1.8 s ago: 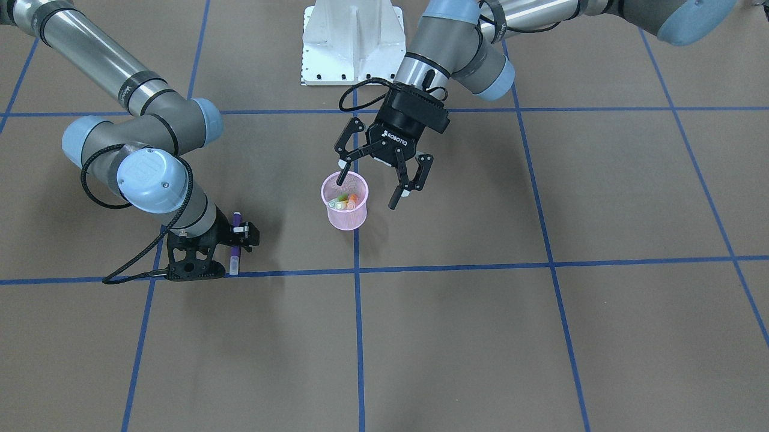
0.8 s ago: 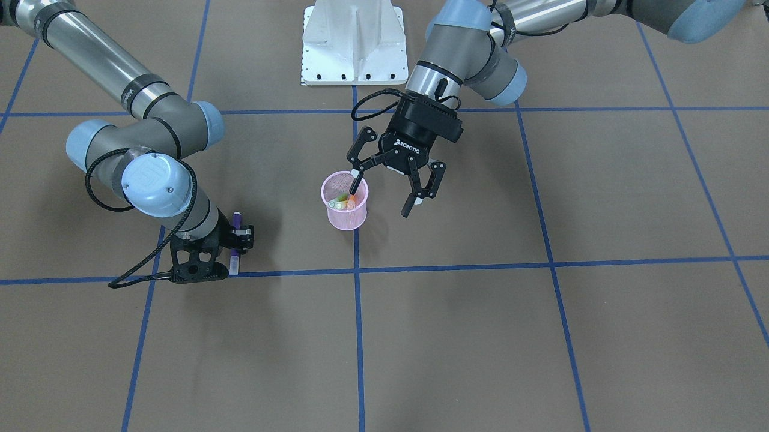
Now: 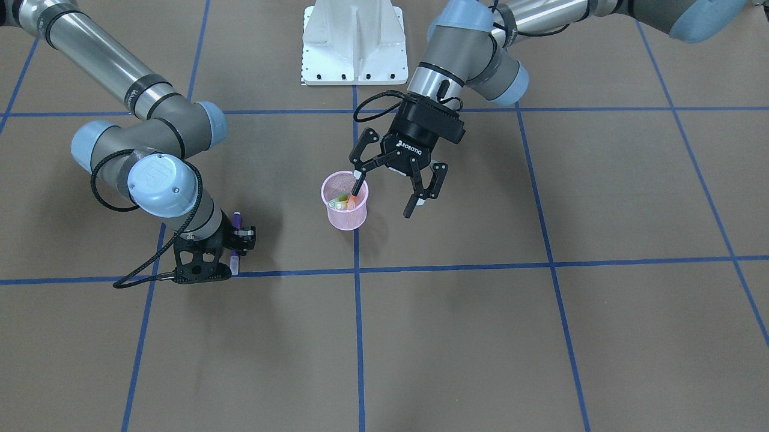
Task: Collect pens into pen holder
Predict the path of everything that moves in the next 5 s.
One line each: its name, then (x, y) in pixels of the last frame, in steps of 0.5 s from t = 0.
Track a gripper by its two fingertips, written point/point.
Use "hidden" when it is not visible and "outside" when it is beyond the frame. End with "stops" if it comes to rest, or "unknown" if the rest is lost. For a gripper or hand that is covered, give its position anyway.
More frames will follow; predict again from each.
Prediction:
purple pen: (236, 244) (236, 244) (237, 244) (239, 245) (235, 249) (235, 252) (242, 253) (276, 237) (323, 211) (332, 202) (340, 192)
robot's left gripper: (403, 217)/(355, 196) (404, 217)/(356, 197) (406, 218)/(358, 198) (406, 218)/(358, 198) (406, 218)/(358, 198) (440, 238)/(392, 221) (534, 255)/(485, 244) (596, 261)/(547, 252) (635, 269)/(585, 263) (648, 275)/(598, 270) (649, 277)/(600, 273)
robot's right gripper: (242, 254)/(218, 256) (242, 255)/(222, 256) (243, 255)/(227, 257) (242, 256)/(234, 257) (239, 259)/(230, 260) (237, 265)/(228, 266) (241, 261)/(231, 263) (280, 251)/(270, 255) (349, 209)/(340, 215) (359, 201)/(351, 206) (357, 197)/(350, 203)

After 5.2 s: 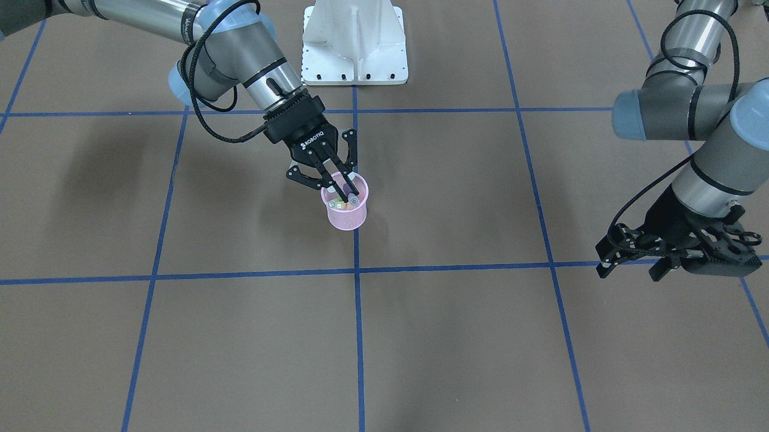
robot's left gripper: (649, 278)/(601, 274) (650, 278)/(602, 275) (652, 279)/(604, 276) (652, 281)/(604, 278) (654, 282)/(606, 279) (680, 288)/(628, 281) (749, 288)/(688, 278) outside/(764, 248) outside outside outside
robot's right gripper: (357, 195)/(349, 201) (358, 190)/(351, 195) (362, 187)/(354, 192) (369, 180)/(344, 197) (374, 170)/(334, 196) (353, 190)/(310, 215) (244, 241)/(192, 267) (75, 260)/(8, 292) outside outside outside

